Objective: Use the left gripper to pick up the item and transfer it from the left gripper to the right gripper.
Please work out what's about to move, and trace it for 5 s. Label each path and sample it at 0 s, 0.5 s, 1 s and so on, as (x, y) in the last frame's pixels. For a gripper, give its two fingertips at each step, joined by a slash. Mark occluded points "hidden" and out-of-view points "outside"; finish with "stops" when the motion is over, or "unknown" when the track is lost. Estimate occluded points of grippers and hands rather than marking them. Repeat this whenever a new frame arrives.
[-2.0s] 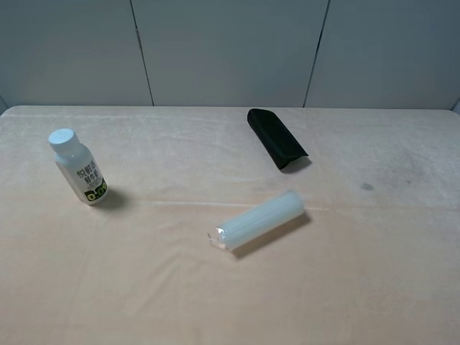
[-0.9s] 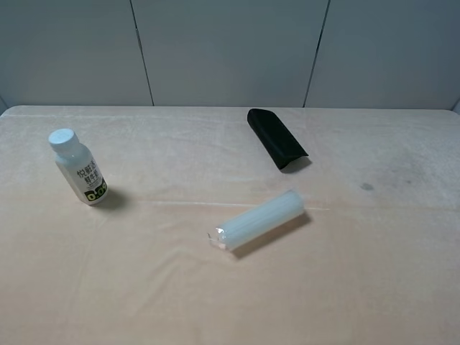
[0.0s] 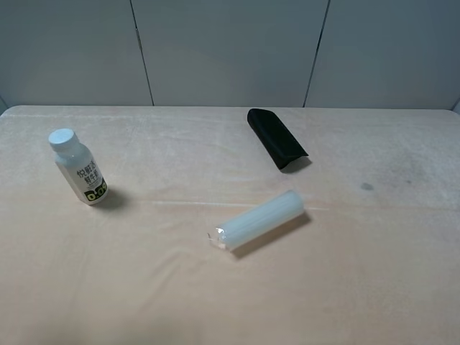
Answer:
white plastic milk bottle: (80, 169) (80, 169) (80, 169) (80, 169) (80, 169) (80, 169) (80, 169) (75, 163) (68, 154) (85, 142) (130, 125)
left gripper: outside (0, 144)/(15, 148) (0, 139)/(42, 147) (22, 146)/(82, 159) (46, 154)/(99, 167) (51, 156)/(98, 168) (56, 159)/(97, 169) (53, 153)/(92, 162) (46, 142)/(84, 152) (62, 132)/(99, 136) (108, 120)/(141, 114)

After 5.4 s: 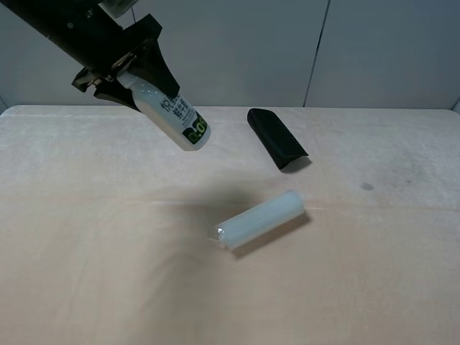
white plastic milk bottle: (166, 111) (215, 107) (252, 104) (255, 103) (258, 101) stops
left gripper: (144, 111)/(175, 96) (192, 111)/(220, 87) (229, 110)/(255, 80) (231, 109)/(257, 76) (234, 107)/(260, 73) (236, 106)/(262, 70) stops
right gripper: outside outside outside outside outside (354, 132)/(403, 78) (300, 132)/(340, 77) (273, 131)/(309, 78) (264, 131)/(298, 81) (256, 131)/(288, 83) (255, 128)/(283, 89)

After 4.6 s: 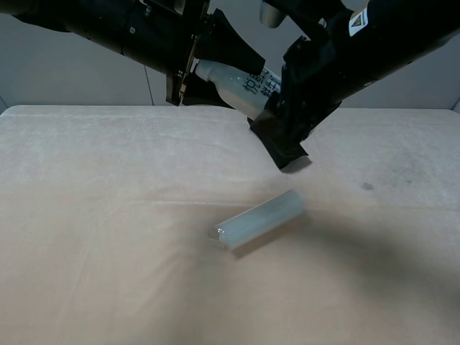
left gripper: (236, 106)/(262, 70) (237, 104)/(263, 67) (236, 107)/(266, 59) (234, 113)/(272, 49) outside outside outside outside outside outside outside
right gripper: (254, 131)/(286, 83) (255, 127)/(283, 90) (258, 127)/(283, 95) (262, 129)/(287, 98) stops

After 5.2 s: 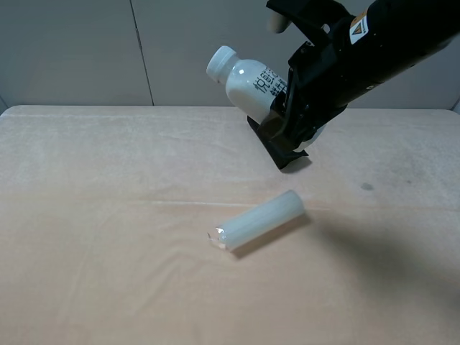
white plastic milk bottle: (265, 98) (271, 97) (320, 88) (366, 94) (375, 125) (367, 157) (365, 163) (362, 174) stops
right gripper: (261, 132)/(288, 101) (264, 132)/(294, 106) (307, 121)/(341, 108) (348, 120)/(382, 112) (358, 145)/(390, 138) (353, 173)/(384, 166) (350, 179)/(383, 170) (343, 178)/(387, 172) (367, 148)/(424, 142) (432, 120)/(454, 116) outside

